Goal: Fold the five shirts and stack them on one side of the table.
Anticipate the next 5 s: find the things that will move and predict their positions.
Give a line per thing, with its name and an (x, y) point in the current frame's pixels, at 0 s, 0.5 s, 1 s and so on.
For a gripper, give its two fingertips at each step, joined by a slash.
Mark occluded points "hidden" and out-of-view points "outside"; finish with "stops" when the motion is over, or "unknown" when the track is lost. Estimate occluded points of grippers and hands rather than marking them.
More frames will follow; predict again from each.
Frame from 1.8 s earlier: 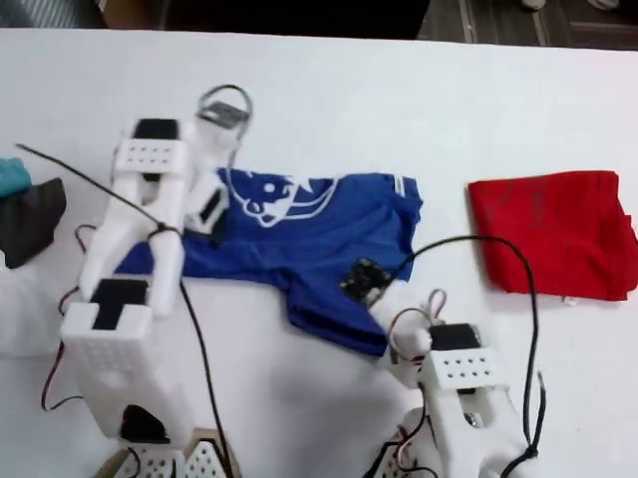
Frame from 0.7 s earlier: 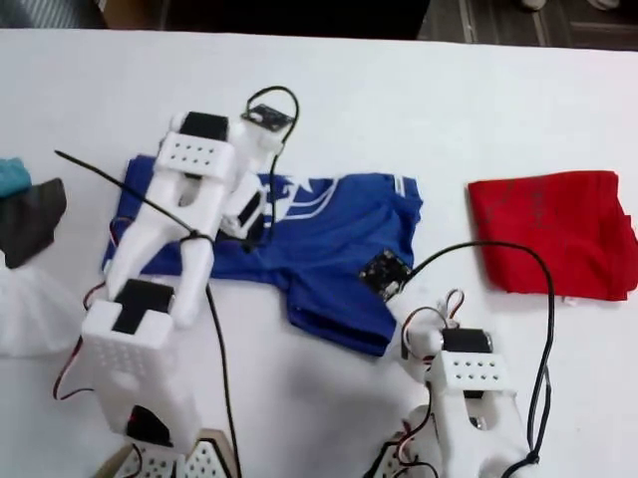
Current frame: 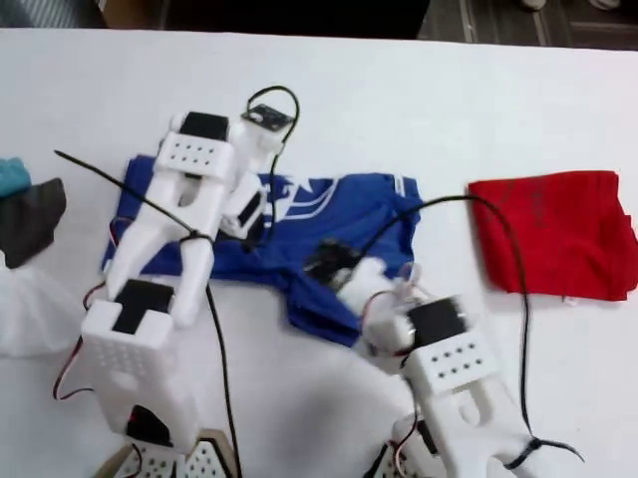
blue printed shirt: (275, 237) (275, 237) (274, 237) (270, 234) (262, 226) stops
left gripper: (249, 251)/(242, 248) (249, 251)/(242, 248) (249, 251)/(242, 248) (249, 251)/(242, 248) (249, 251)/(242, 248) (249, 251)/(242, 248) (249, 251)/(242, 248) (240, 248)/(233, 245) (225, 243)/(217, 241) (189, 234)/(181, 233) (159, 226)/(151, 227)
right gripper: (369, 352)/(381, 363) (339, 340)/(356, 361) (339, 332)/(353, 349) (346, 299)/(353, 307) (351, 239)/(358, 245) (364, 212)/(371, 218) (360, 229)/(367, 238) (345, 238)/(352, 248) (333, 223)/(340, 233) (327, 230)/(334, 240) (322, 232)/(330, 242)

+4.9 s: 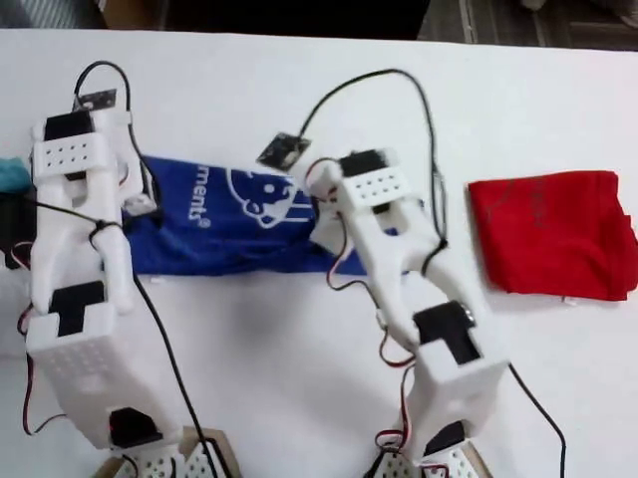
blue printed shirt: (259, 224) (259, 224) (259, 224) (259, 224) (259, 224) (259, 224) (259, 224) (259, 224) (261, 223) (267, 221) (307, 218)
left gripper: (159, 226)/(152, 227) (155, 226)/(147, 227) (151, 227)/(143, 228) (155, 227)/(147, 228) (193, 227)/(185, 227) (185, 220)/(175, 220) (169, 207)/(144, 213) (164, 205)/(135, 212) (170, 203)/(150, 206) (186, 192)/(177, 192) (297, 192)/(290, 188)
right gripper: (322, 235)/(330, 245) (324, 222)/(332, 231) (326, 208)/(334, 218) (344, 203)/(351, 213) (428, 233)/(434, 240) (435, 236)/(441, 244) (438, 252)/(444, 260) (444, 277)/(451, 284) (446, 292)/(453, 298) (454, 301)/(462, 306) (468, 340)/(476, 343)

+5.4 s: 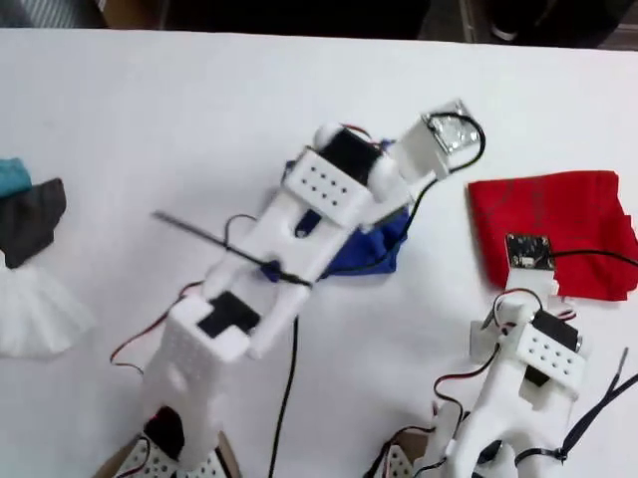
blue printed shirt: (333, 225) (331, 229) (331, 230) (331, 230) (331, 230) (332, 231) (335, 236) (337, 243) (337, 243) (338, 242) (340, 236)
left gripper: (370, 228)/(363, 223) (370, 198)/(344, 196) (298, 186)/(281, 183) (209, 171)/(197, 170) (153, 185)/(144, 187) (146, 187)/(137, 189) (146, 187)/(137, 189) (150, 187)/(141, 189) (163, 186)/(154, 187) (170, 185)/(161, 185) (170, 185)/(161, 185)
right gripper: (477, 345)/(484, 348) (477, 345)/(484, 348) (457, 301)/(465, 306) (392, 238)/(400, 244) (313, 211)/(321, 217) (326, 224)/(334, 229) (354, 248)/(362, 253) (387, 258)/(395, 264) (410, 219)/(419, 224) (404, 210)/(414, 214) (405, 199)/(415, 203)

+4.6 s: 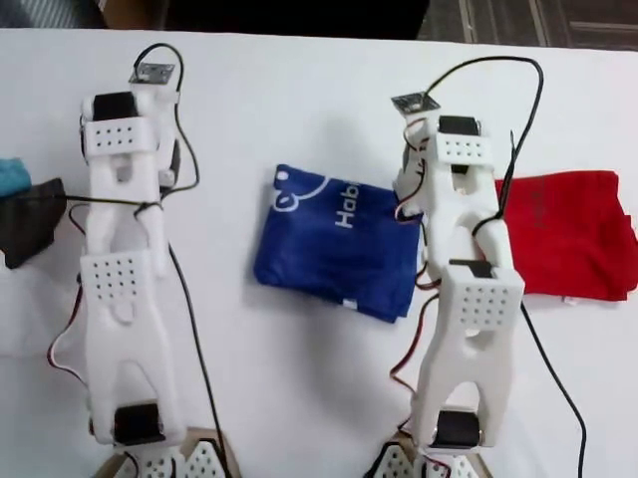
blue printed shirt: (338, 242) (340, 235) (342, 228) stops
left gripper: (170, 185)/(161, 185) (170, 185)/(161, 185) (170, 185)/(161, 185) (183, 186)/(174, 186) (239, 191)/(230, 189) (268, 202)/(259, 199) (294, 181)/(285, 178) (295, 187)/(286, 184) (242, 186)/(233, 184) (167, 203)/(158, 203) (168, 258)/(159, 258)
right gripper: (404, 209)/(414, 213) (406, 197)/(415, 202) (407, 186)/(416, 190) (409, 175)/(418, 181) (409, 201)/(420, 207) (417, 221)/(426, 227) (399, 279)/(408, 286) (399, 279)/(408, 286) (400, 257)/(410, 263) (397, 236)/(408, 241) (393, 201)/(406, 207)

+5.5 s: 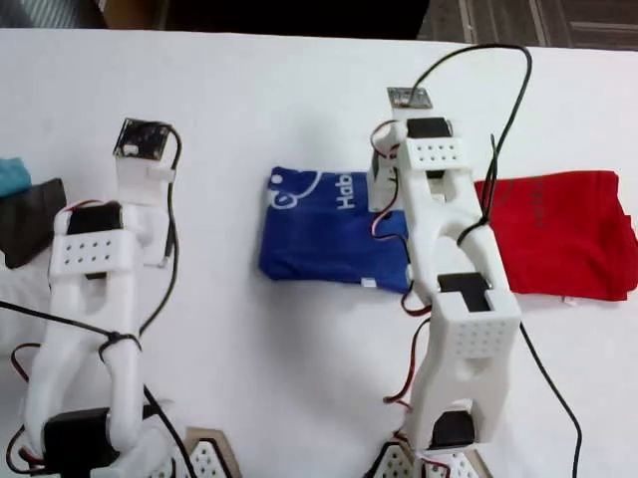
blue printed shirt: (343, 229) (344, 229) (345, 229) (426, 215) (518, 205) (548, 219) (559, 218) (564, 224) stops
left gripper: (168, 258)/(159, 258) (164, 258)/(155, 258) (159, 258)/(150, 258) (158, 258)/(150, 258) (158, 258)/(150, 258) (158, 258)/(150, 258) (158, 258)/(150, 258) (143, 256)/(133, 257) (80, 249)/(68, 252) outside outside
right gripper: (377, 215)/(399, 217) (380, 220)/(396, 221) (384, 224)/(394, 225) (453, 205)/(461, 209) (546, 198)/(554, 203) (602, 210)/(610, 215) (603, 216)/(611, 221) (612, 203)/(623, 217) (550, 211)/(560, 224) (444, 254)/(454, 263) (423, 310)/(432, 319)

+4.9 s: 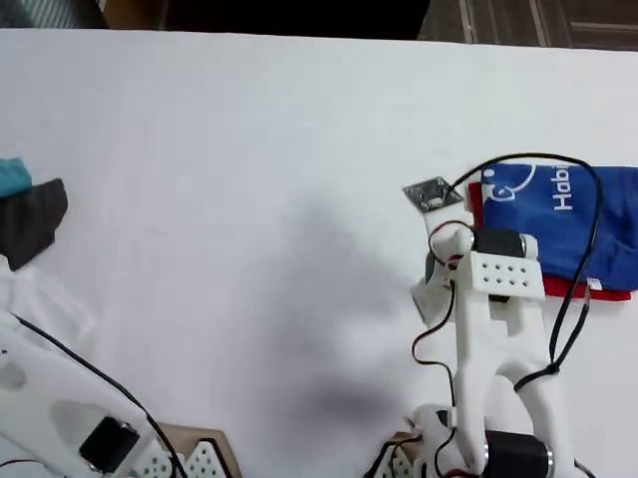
white shirt: (35, 311) (39, 279) (145, 244) (200, 242) (225, 245) (236, 256) (235, 259) (232, 259) (247, 259) (332, 260) (417, 260)
black shirt: (27, 221) (31, 207) (126, 207) (180, 214) (213, 214) (234, 224) (237, 227) stops
teal shirt: (12, 176) (12, 170) (45, 230) (71, 245) (86, 255) (104, 252) stops
left gripper: outside outside (204, 207)/(194, 204) (239, 213)/(229, 208) (249, 205)/(239, 200) (205, 194)/(171, 195) (171, 208)/(133, 208) (142, 227)/(106, 225) (124, 241)/(91, 237) (151, 234)/(121, 230) (177, 227)/(151, 224)
right gripper: (424, 308)/(433, 317) (419, 320)/(428, 328) (415, 325)/(424, 333) (414, 326)/(423, 334) (414, 326)/(423, 334) (414, 326)/(423, 334) (387, 317)/(398, 331) (354, 307)/(368, 327) (343, 289)/(360, 313) (424, 240)/(438, 256) (506, 191)/(516, 199)

